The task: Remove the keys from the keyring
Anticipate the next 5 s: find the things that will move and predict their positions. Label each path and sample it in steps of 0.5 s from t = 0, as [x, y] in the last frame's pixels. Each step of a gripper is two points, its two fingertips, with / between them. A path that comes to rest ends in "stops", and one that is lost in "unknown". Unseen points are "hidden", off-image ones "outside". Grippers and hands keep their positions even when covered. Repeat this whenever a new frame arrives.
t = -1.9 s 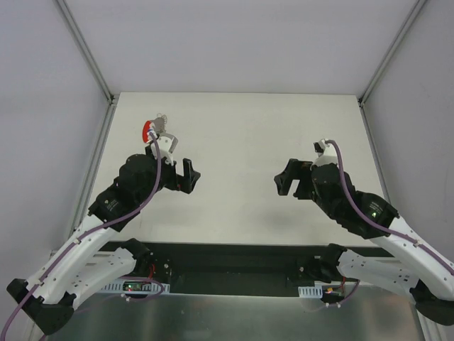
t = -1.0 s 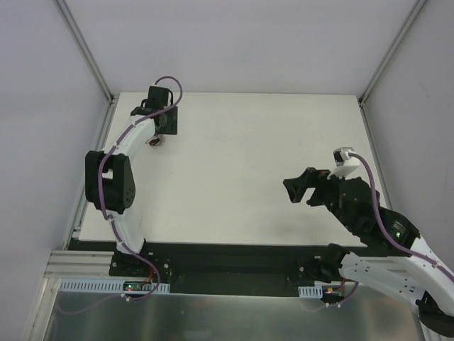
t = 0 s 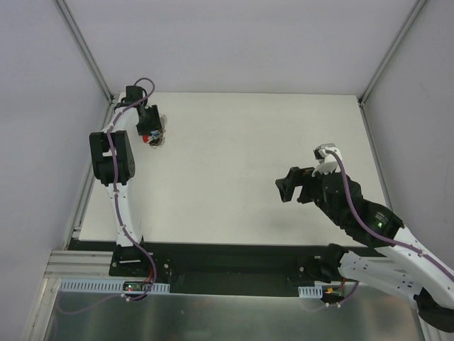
metal keyring holder with red handle: [154, 130] [161, 133] [172, 147] [218, 184] [225, 190] [226, 192] [226, 192] [225, 191] [223, 189] [234, 185] [239, 178]
blue-headed key: [154, 134] hidden hidden [214, 186] [220, 192] [222, 193] [222, 193] [221, 192] [222, 192] [231, 197] [244, 198]
black-headed key: [154, 142] [157, 145] [166, 158] [203, 194] [209, 199] [210, 200] [210, 200] [210, 200] [213, 202] [226, 202] [246, 204]
robot's left gripper: [152, 134]/[162, 131] [162, 135]/[165, 134] [173, 151]/[173, 151] [211, 178]/[216, 177] [182, 159]/[202, 156] [156, 170]/[180, 171] [156, 172]/[180, 172] [153, 172]/[178, 171] [155, 172]/[178, 172] [162, 173]/[183, 174] [193, 170]/[207, 174]
robot's right gripper: [276, 180]/[301, 176] [276, 180]/[301, 176] [281, 182]/[304, 179] [274, 192]/[297, 189] [268, 188]/[288, 197] [231, 187]/[246, 195] [227, 193]/[238, 199] [229, 194]/[239, 198] [235, 193]/[237, 194] [237, 180]/[237, 179] [244, 177]/[245, 177]

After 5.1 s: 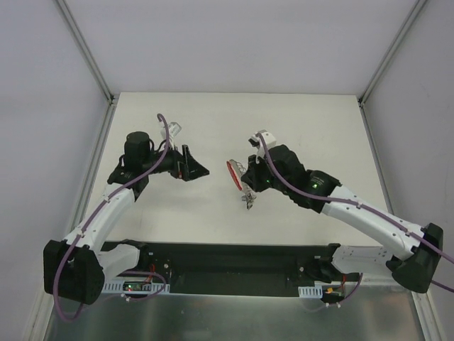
metal keyring holder with red handle: [239, 178] [239, 168] [238, 164] [238, 161] [243, 160] [237, 155] [229, 164] [226, 179] [227, 188] [226, 186] [223, 173]
blue-headed key: [246, 198] [242, 193] [236, 192] [240, 187] [255, 181] [254, 171] [236, 187] [237, 203] [240, 212] [232, 214] [235, 196]
black-headed key: [249, 205] [245, 199] [237, 197] [245, 192] [262, 185] [253, 176] [235, 191] [240, 207] [237, 220] [229, 219] [230, 204]
robot's left gripper: [198, 165]/[209, 170] [226, 166]/[223, 178] [237, 167]/[235, 168] [238, 157]/[233, 163] [236, 164]/[235, 164] [236, 163]/[236, 163] [222, 162]/[222, 162] [219, 174]/[219, 174] [221, 181]/[221, 181] [220, 180]/[221, 180] [211, 170]/[216, 181]
robot's right gripper: [244, 177]/[245, 176] [244, 166]/[245, 166] [239, 164]/[240, 164] [245, 159]/[246, 159] [262, 161]/[263, 161] [268, 175]/[282, 171] [264, 194]/[279, 186] [252, 188]/[265, 179] [234, 189]/[240, 182] [232, 188]/[232, 188] [230, 172]/[230, 172]

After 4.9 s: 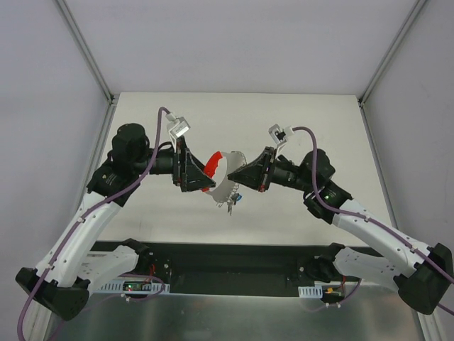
metal keyring holder with red handle: [223, 176] [222, 161] [221, 155] [221, 152] [221, 148] [221, 146] [221, 145] [220, 145] [219, 152] [223, 157] [225, 160]
blue-headed key: [237, 198] [228, 187] [222, 183] [222, 183] [222, 179] [223, 177] [226, 175] [225, 174] [226, 185] [235, 187] [240, 187]
black-headed key: [230, 207] [228, 192] [222, 187] [216, 186] [217, 184] [217, 183] [216, 186] [217, 189] [215, 192] [216, 193] [216, 196]
robot's left gripper: [211, 170]/[216, 180] [215, 164]/[218, 175] [221, 167]/[223, 174] [224, 169]/[224, 169] [224, 164]/[224, 164] [224, 163]/[224, 163] [225, 162]/[225, 162] [223, 163]/[223, 163] [221, 168]/[221, 168] [224, 174]/[224, 174] [223, 177]/[223, 177]
robot's right gripper: [229, 175]/[229, 175] [228, 161]/[228, 161] [227, 156]/[228, 156] [226, 156]/[227, 155] [243, 183]/[249, 170] [224, 190]/[232, 176] [221, 176]/[232, 164] [215, 173]/[222, 163] [222, 180]/[222, 180] [232, 185]/[232, 185] [236, 184]/[237, 184]

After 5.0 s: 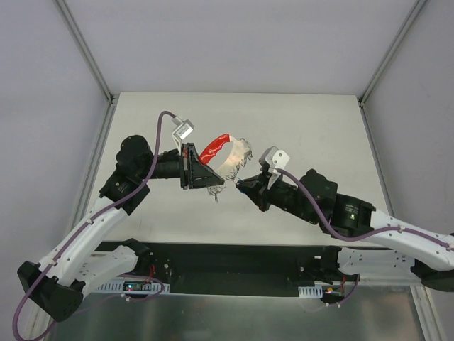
metal keyring holder with red handle: [225, 161] [224, 163] [231, 176] [231, 185] [233, 204] [230, 214] [225, 213] [221, 211] [220, 212] [217, 209] [213, 210]
blue-headed key: [240, 187] [239, 185] [243, 185] [244, 188] [241, 194] [236, 200] [230, 199] [225, 196] stops
black-headed key: [216, 197] [214, 202] [228, 206] [231, 201] [231, 204] [234, 215] [231, 219] [227, 217] [226, 214] [195, 210] [188, 211]
robot's left gripper: [223, 177]/[223, 177] [221, 179]/[222, 180] [217, 178]/[219, 185] [207, 175]/[209, 189] [203, 170]/[206, 186] [217, 178]/[217, 191] [218, 188]/[215, 201] [220, 190]/[216, 202] [220, 195]/[219, 201] [218, 195]/[218, 195] [213, 195]/[213, 195]
robot's right gripper: [237, 184]/[237, 183] [235, 183]/[235, 183] [239, 184]/[239, 184] [240, 188]/[240, 188] [237, 194]/[237, 194] [229, 203]/[229, 203] [225, 199]/[225, 199] [220, 197]/[220, 197] [218, 195]/[218, 195] [218, 191]/[218, 191] [221, 192]/[222, 191]

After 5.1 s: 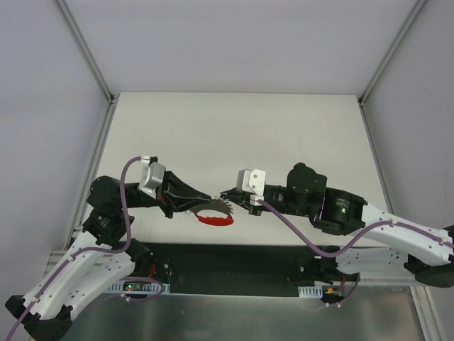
metal keyring holder with red handle: [212, 211] [216, 205] [229, 197] [235, 210] [228, 205] [225, 203] [227, 203] [228, 204] [229, 197] stops
blue-headed key: [223, 195] [225, 189] [233, 182] [236, 192] [232, 188] [231, 187] [230, 186] [230, 185] [232, 180] [233, 177] [233, 176]
robot's left gripper: [210, 197]/[210, 197] [212, 194]/[212, 194] [205, 176]/[210, 197] [215, 189]/[214, 203] [220, 191]/[218, 201] [226, 190]/[225, 198] [227, 188]/[227, 193] [225, 190]/[224, 198] [225, 181]/[225, 189] [226, 177]/[227, 186] [228, 176]/[228, 178]
robot's right gripper: [221, 194]/[221, 194] [220, 190]/[220, 189] [229, 181]/[229, 180] [232, 192]/[232, 192] [228, 188]/[228, 188] [226, 186]/[226, 186] [227, 185]/[227, 185] [227, 184]/[227, 183] [229, 178]/[229, 178] [230, 175]/[230, 175] [230, 174]/[230, 174]

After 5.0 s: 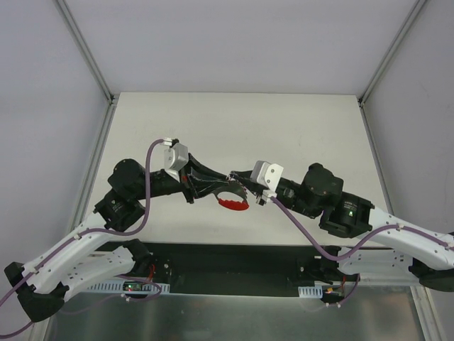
metal keyring holder with red handle: [228, 194] [229, 196] [225, 189] [221, 187] [216, 187] [214, 184] [212, 183] [210, 183] [209, 184] stops
blue-headed key: [233, 175] [235, 181] [234, 183] hidden hidden [219, 185] stops
robot's left gripper: [228, 176]/[228, 178] [228, 182]/[228, 182] [226, 180]/[226, 180] [225, 180]/[225, 180] [222, 179]/[222, 179] [221, 178]/[221, 178] [218, 175]/[218, 175] stops
robot's right gripper: [230, 174]/[230, 174] [231, 179]/[231, 179] [231, 180]/[231, 180] [230, 182]/[230, 181] [230, 186]/[230, 184] [230, 184]/[231, 181] [222, 191]/[225, 186] [217, 182]/[219, 179] [219, 179]/[222, 174] [217, 178]/[219, 176] [221, 173]/[221, 173]

